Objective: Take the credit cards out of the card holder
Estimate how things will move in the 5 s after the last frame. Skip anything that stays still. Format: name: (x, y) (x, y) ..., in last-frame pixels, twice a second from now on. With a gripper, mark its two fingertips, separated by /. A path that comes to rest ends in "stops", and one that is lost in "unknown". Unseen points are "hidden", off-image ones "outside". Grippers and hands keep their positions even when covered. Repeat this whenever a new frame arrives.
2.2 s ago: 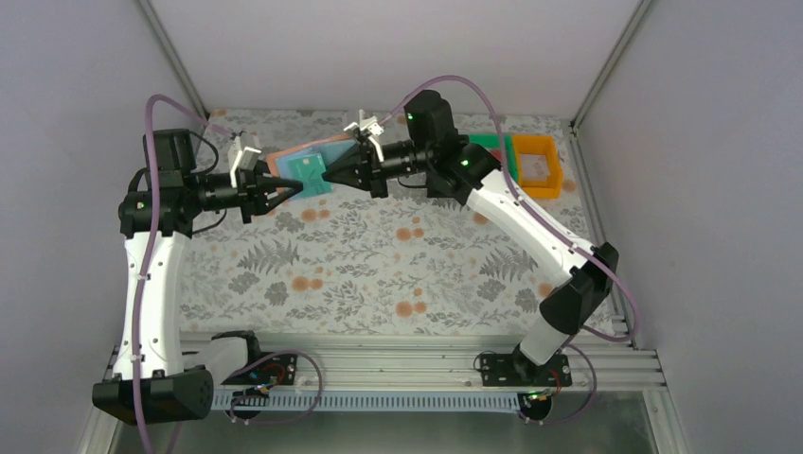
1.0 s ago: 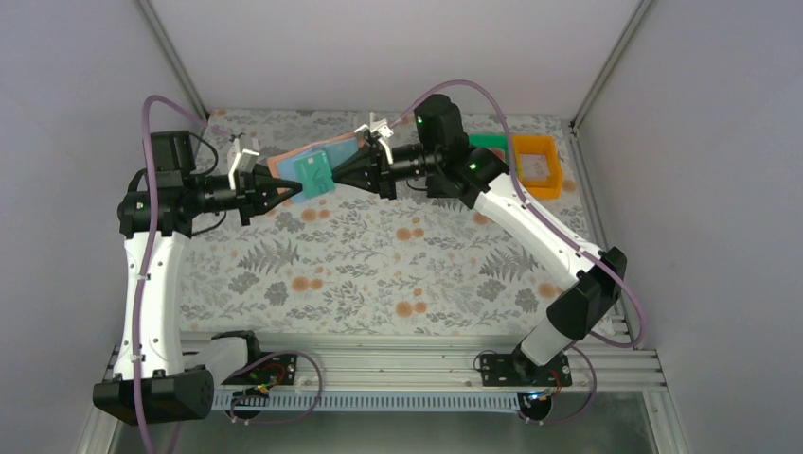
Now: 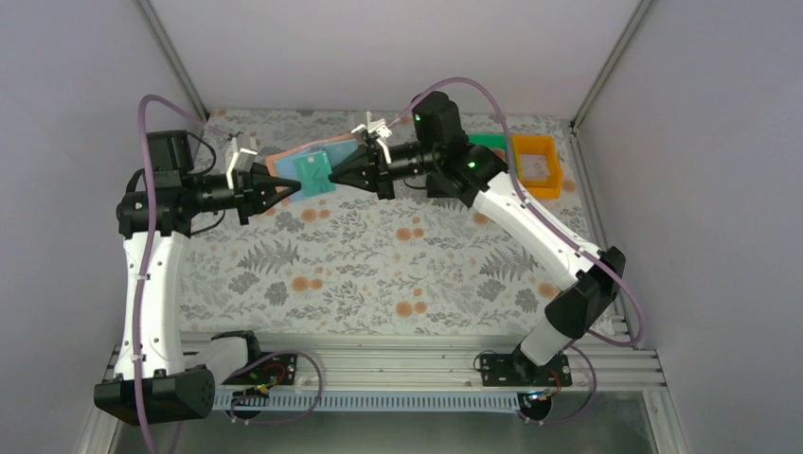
pink card holder with blue sleeves: (316, 167) (319, 166) (319, 164) (314, 175) (318, 183) (312, 169) stops
teal credit card: (314, 173) (329, 167) (344, 161) (392, 128) (447, 130) (449, 132) (446, 158) stops
robot's left gripper: (299, 181)/(299, 184) (299, 180)/(300, 183) (299, 180)/(299, 182) (299, 183)/(300, 184) (309, 197)/(310, 197) (302, 177)/(303, 177) stops
robot's right gripper: (330, 177)/(330, 176) (342, 174)/(342, 174) (359, 165)/(359, 164) (405, 133)/(405, 132) (456, 135)/(457, 135) (451, 131)/(451, 131) (446, 150)/(446, 151) (444, 161)/(444, 161) (444, 153)/(444, 154) (444, 138)/(444, 139) (444, 144)/(444, 144)

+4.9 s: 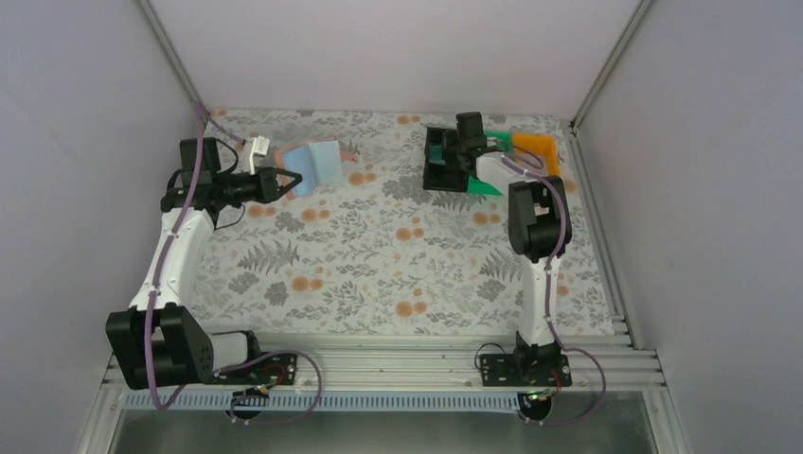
pink card holder with blue sleeves: (310, 167) (310, 167) (310, 167) (310, 167) (312, 149) (317, 161) (317, 165) (305, 156) stops
robot's left gripper: (300, 177)/(301, 177) (300, 177)/(301, 177) (300, 177)/(301, 177) (299, 176)/(300, 176) (299, 161)/(300, 162) (300, 173)/(301, 175) (300, 175)/(301, 176) (292, 164)/(306, 182) (285, 159)/(306, 178) (283, 159)/(300, 173) (292, 163)/(304, 180)
robot's right gripper: (444, 144)/(444, 144) (444, 136)/(444, 149) (443, 117)/(446, 149) (424, 78)/(436, 104) (360, 125)/(372, 106) (351, 166)/(359, 134) (338, 173)/(341, 154) (315, 153)/(317, 152) (310, 154)/(312, 152) (311, 170)/(312, 168) (320, 162)/(321, 160)

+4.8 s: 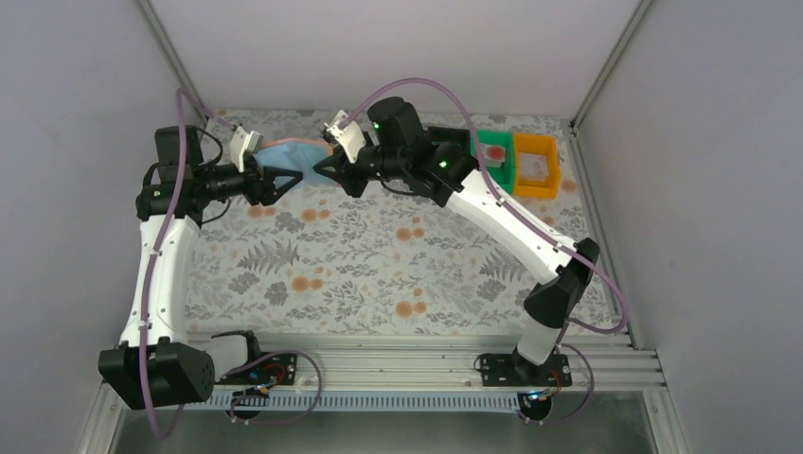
pink card holder with blue sleeves: (296, 161) (300, 158) (294, 168) (302, 174) (302, 175) (301, 176) (300, 176) (298, 177) (297, 177) (308, 172) (318, 167)
robot's right gripper: (315, 166)/(316, 164) (319, 153)/(320, 151) (309, 174)/(312, 170) (339, 170)/(346, 157) (329, 178)/(336, 164) (319, 197)/(328, 171) (310, 191)/(321, 164) (298, 194)/(313, 166) (296, 183)/(313, 164) (320, 173)/(321, 171) (325, 169)/(326, 168)

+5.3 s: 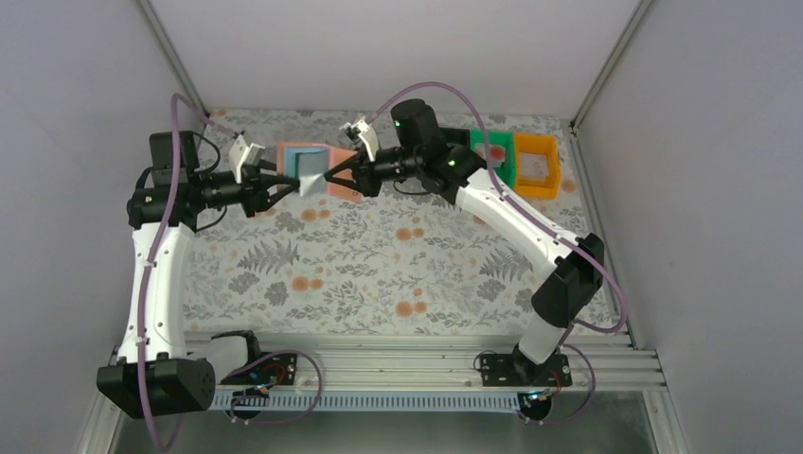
pink card holder with blue sleeves: (317, 169) (318, 177) (321, 179) (321, 179) (292, 163) (304, 158) (313, 163) (317, 173) stops
teal card with black stripe: (306, 167) (306, 175) (307, 178) (307, 178) (289, 163) (303, 161) (311, 170) (316, 181) (324, 185) (334, 184) (337, 178)
robot's left gripper: (293, 173)/(299, 182) (294, 175)/(298, 185) (295, 175)/(297, 180) (297, 180)/(300, 188) (267, 168)/(269, 169) (296, 169)/(297, 170) (302, 179)/(302, 180) (303, 180)/(305, 191) stops
robot's right gripper: (325, 177)/(325, 175) (327, 183)/(327, 181) (329, 186)/(329, 184) (330, 188)/(330, 187) (358, 153)/(370, 145) (314, 180)/(316, 169) (321, 167)/(325, 159) (326, 182)/(326, 181) (336, 186)/(336, 186) (350, 181)/(350, 180) (345, 181)/(345, 180)

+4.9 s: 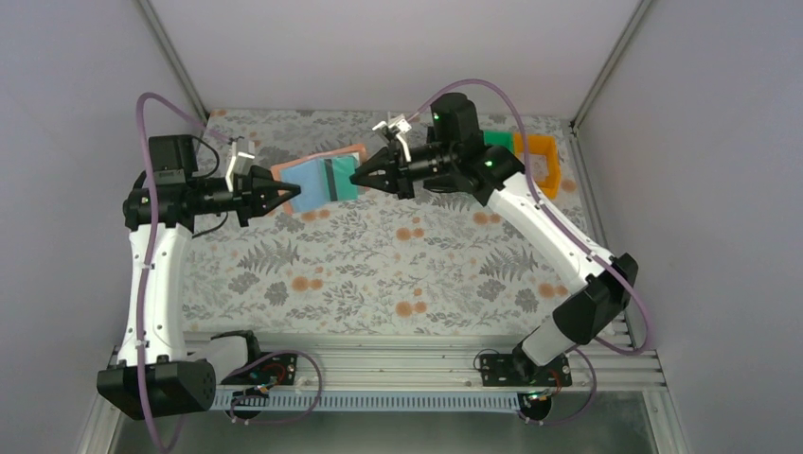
pink card holder with blue sleeves: (320, 178) (309, 177) (311, 181) (311, 180) (309, 182) (310, 184) (316, 186) (338, 216) (346, 231) stops
teal card with black stripe: (340, 178) (313, 179) (314, 183) (313, 183) (313, 185) (334, 178) (423, 142) (442, 149) hidden hidden hidden
robot's left gripper: (299, 184)/(299, 188) (299, 184)/(300, 189) (300, 189)/(300, 190) (300, 190)/(300, 191) (300, 192)/(300, 194) (300, 190)/(300, 192) (301, 185)/(302, 186) (335, 217)/(336, 217) (333, 229)/(342, 229) (312, 188)/(336, 196) (299, 178)/(324, 188)
robot's right gripper: (351, 180)/(351, 179) (325, 180)/(325, 180) (332, 175)/(332, 169) (328, 175)/(329, 168) (321, 179)/(322, 174) (324, 181)/(324, 181) (427, 133)/(427, 133) (454, 113)/(455, 112) (444, 133)/(445, 132) (445, 141)/(445, 140) (444, 148)/(453, 128)

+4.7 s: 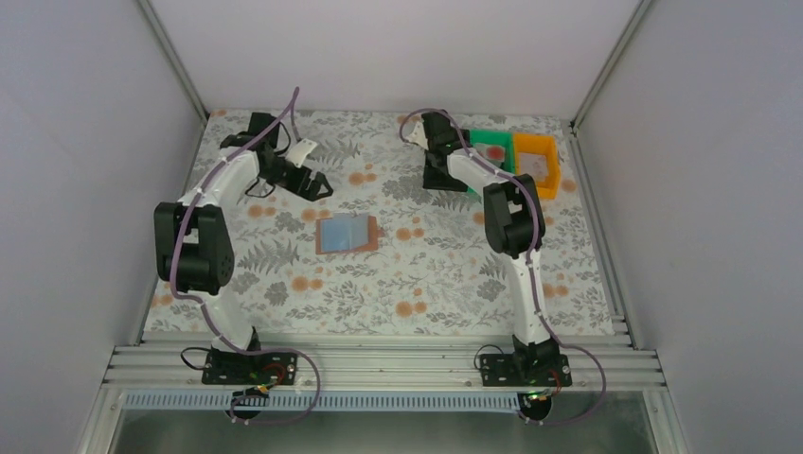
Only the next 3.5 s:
robot's left gripper: (308, 180)/(332, 191) (293, 177)/(318, 186) (286, 168)/(313, 179) (250, 181)/(285, 190) (244, 197)/(281, 201) (252, 191)/(290, 198) stops
robot's right gripper: (444, 144)/(450, 131) (443, 149)/(457, 119) (441, 123)/(467, 96) (520, 142)/(559, 143) (524, 202)/(561, 208) (515, 197)/(552, 199) (510, 198)/(546, 198) (495, 201)/(530, 198)

